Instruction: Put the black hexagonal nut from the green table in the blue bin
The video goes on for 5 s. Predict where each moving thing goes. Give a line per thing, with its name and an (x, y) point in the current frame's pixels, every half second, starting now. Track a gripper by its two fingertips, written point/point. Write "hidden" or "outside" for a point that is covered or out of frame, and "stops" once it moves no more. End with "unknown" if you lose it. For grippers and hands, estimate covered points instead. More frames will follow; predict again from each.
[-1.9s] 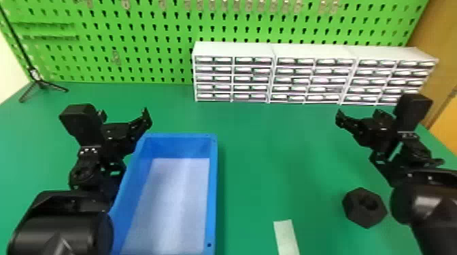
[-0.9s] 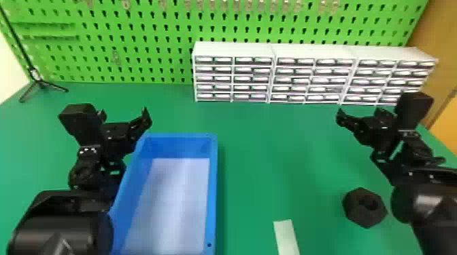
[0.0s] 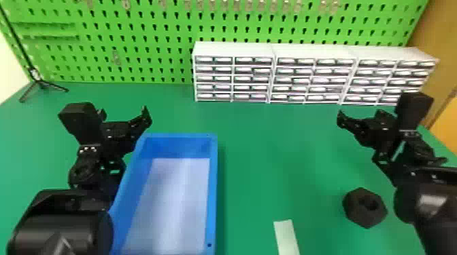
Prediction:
robot's right gripper: (341, 112)/(375, 112) (357, 125)/(394, 126) (372, 140)/(410, 142) (396, 161)/(435, 160) (403, 182)/(440, 178) (396, 204)/(428, 192) (389, 215)/(417, 201) (393, 213)/(422, 199) (391, 214)/(419, 199) (389, 212)/(417, 197) (385, 210)/(413, 195)

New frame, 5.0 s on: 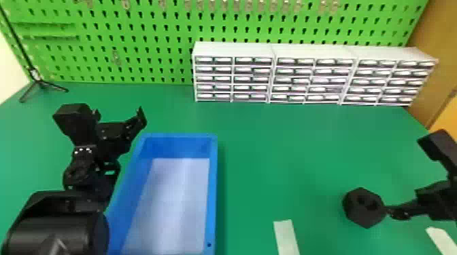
black hexagonal nut: (365, 207) (365, 207) (365, 207) (365, 207) (365, 207) (365, 208) (365, 208) (365, 209) (366, 205) (369, 198) (358, 167)
robot's right gripper: (385, 210)/(413, 195) (379, 203)/(407, 188) (370, 201)/(395, 186) (361, 198)/(386, 184) (360, 199)/(384, 185) (360, 199)/(384, 185) (361, 205)/(383, 191) (362, 206)/(376, 197) (365, 203)/(371, 199) (368, 196)/(374, 192) (360, 165)/(366, 161)

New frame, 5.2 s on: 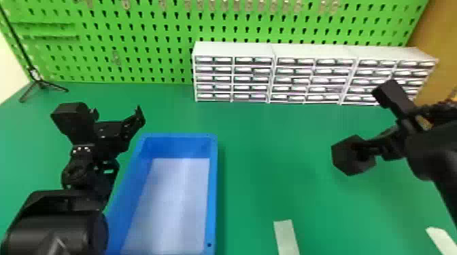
black hexagonal nut: (353, 155) (315, 130) (274, 113) (239, 126) (204, 139) (180, 153) (175, 170) (169, 178) (166, 174) (164, 169) (162, 164)
robot's left gripper: (95, 109)/(136, 106) (96, 109)/(137, 106) (97, 108)/(138, 105) (96, 108)/(137, 105) (77, 103)/(121, 100) stops
robot's right gripper: (351, 152)/(357, 148) (312, 127)/(317, 123) (272, 110)/(277, 106) (233, 115)/(239, 110) (200, 125)/(206, 120) (176, 153)/(181, 147) (172, 169)/(177, 161) (171, 176)/(185, 156) (176, 177)/(196, 150) (181, 173)/(201, 147) (196, 148)/(218, 127)

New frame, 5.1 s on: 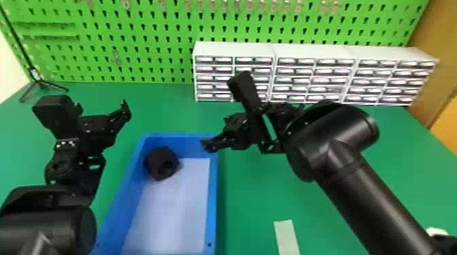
robot's left gripper: (78, 104)/(122, 100) (81, 103)/(124, 100) (83, 104)/(126, 101) (87, 105)/(129, 102) (89, 106)/(131, 103) (93, 109)/(135, 105) (97, 112)/(138, 109) (100, 116)/(140, 113) stops
robot's right gripper: (201, 142)/(223, 122) (231, 114)/(256, 99) (263, 97)/(291, 86) (281, 93)/(312, 87) (293, 98)/(326, 95) (298, 102)/(333, 101) (300, 110)/(335, 109) (301, 112)/(335, 110) stops

